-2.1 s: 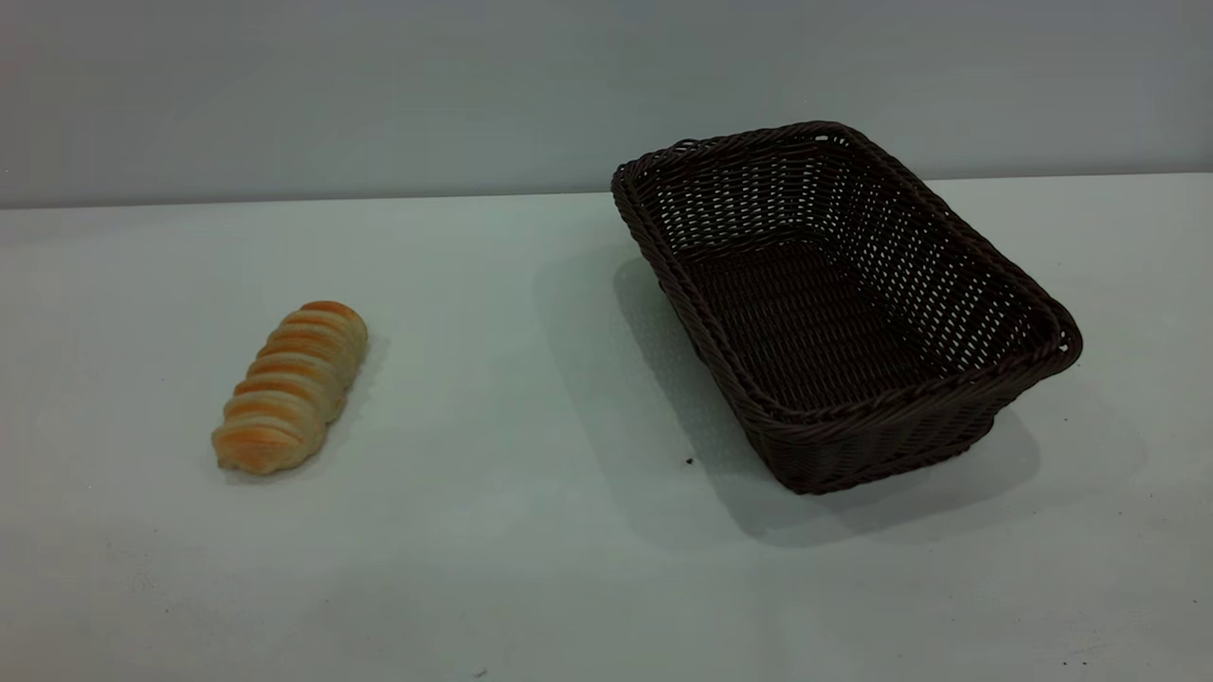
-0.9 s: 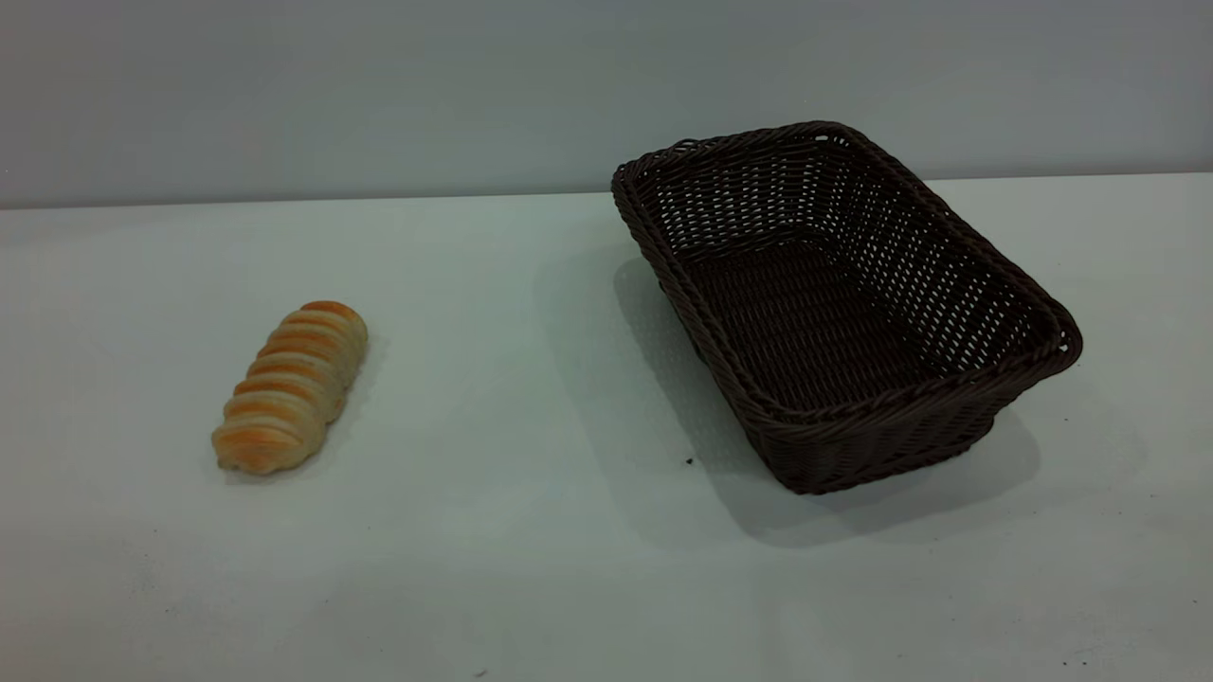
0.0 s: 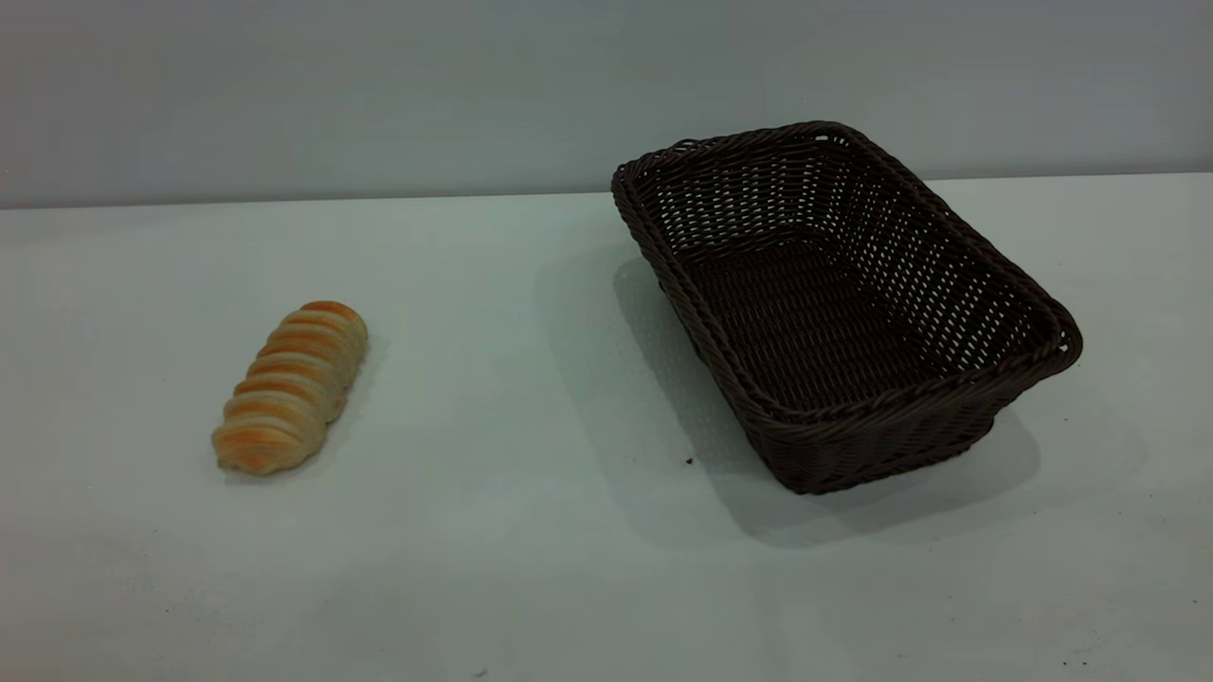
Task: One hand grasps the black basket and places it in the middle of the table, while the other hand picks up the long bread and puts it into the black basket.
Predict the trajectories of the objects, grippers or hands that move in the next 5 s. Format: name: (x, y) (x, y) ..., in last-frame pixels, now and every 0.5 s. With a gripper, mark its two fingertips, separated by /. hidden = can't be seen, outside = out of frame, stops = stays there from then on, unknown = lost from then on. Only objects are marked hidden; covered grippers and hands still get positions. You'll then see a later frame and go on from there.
robot's right gripper: outside outside outside outside outside (1042, 320)/(1119, 326) (938, 386)/(1014, 408) (882, 376)/(946, 417) (889, 365)/(950, 411) (895, 387)/(958, 433) (906, 372)/(966, 419)

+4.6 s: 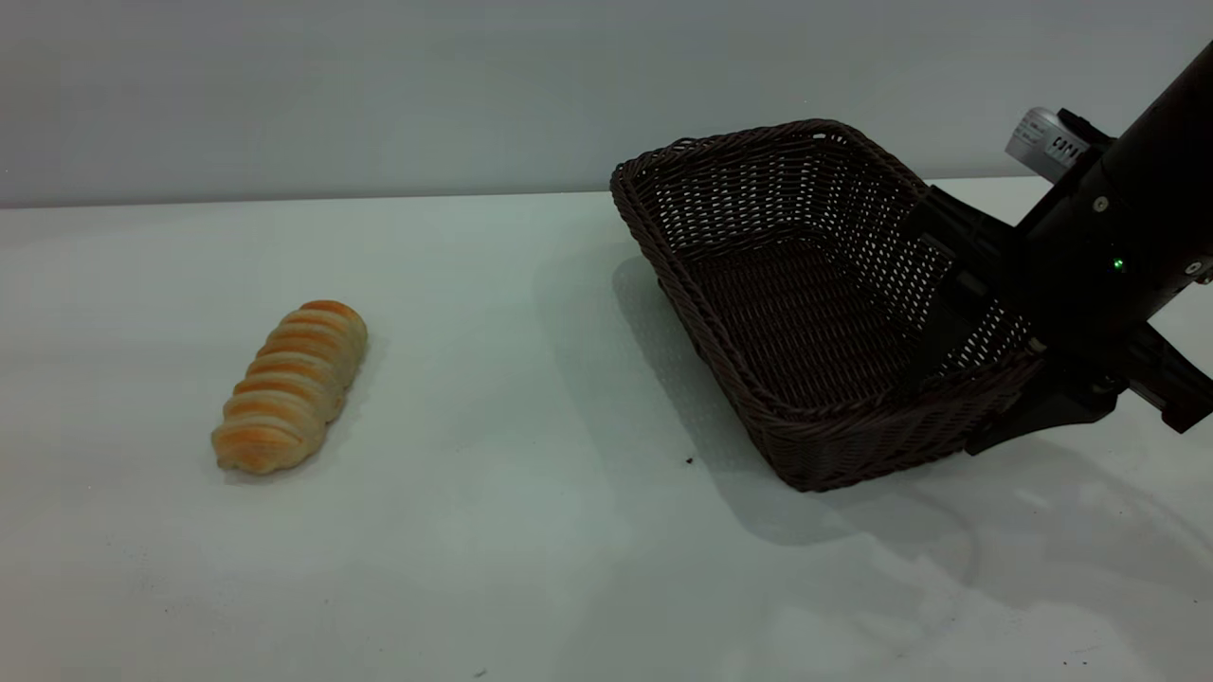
black wicker basket: (838, 305) (835, 306) (779, 336) (721, 360) (664, 377) (609, 394) (611, 398) stops
robot's left gripper: outside outside outside outside outside outside outside outside outside outside (135, 311)/(187, 327)
robot's right gripper: (903, 391)/(967, 438) (908, 375)/(968, 422) (935, 419)/(985, 461) (946, 394)/(960, 401) (825, 354)/(837, 359) (803, 369)/(815, 372) (801, 366)/(858, 381) (930, 224)/(993, 257) outside outside outside

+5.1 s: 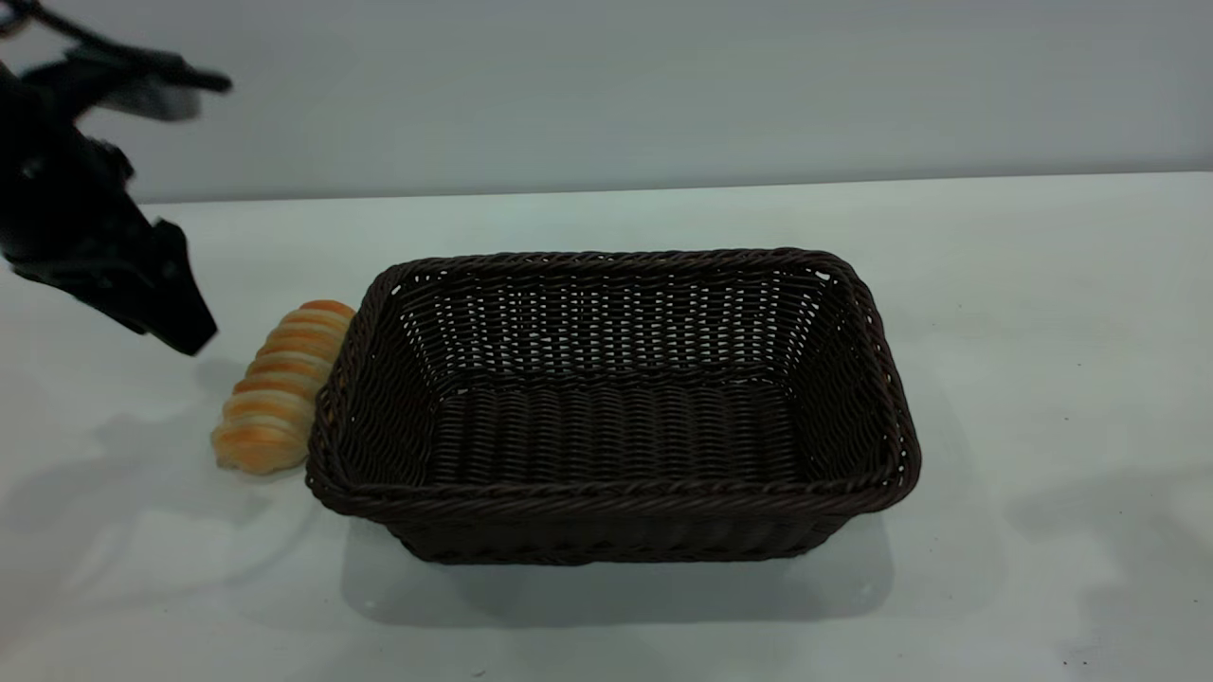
long ridged bread: (292, 386) (292, 388) (277, 269) (370, 224) (484, 358) (500, 415) stops
robot's left gripper: (153, 316)/(200, 336) (246, 379)/(284, 411) (256, 338)/(262, 341) (341, 229)/(346, 231) (458, 285)/(475, 291) (434, 238)/(497, 253) outside outside outside outside outside

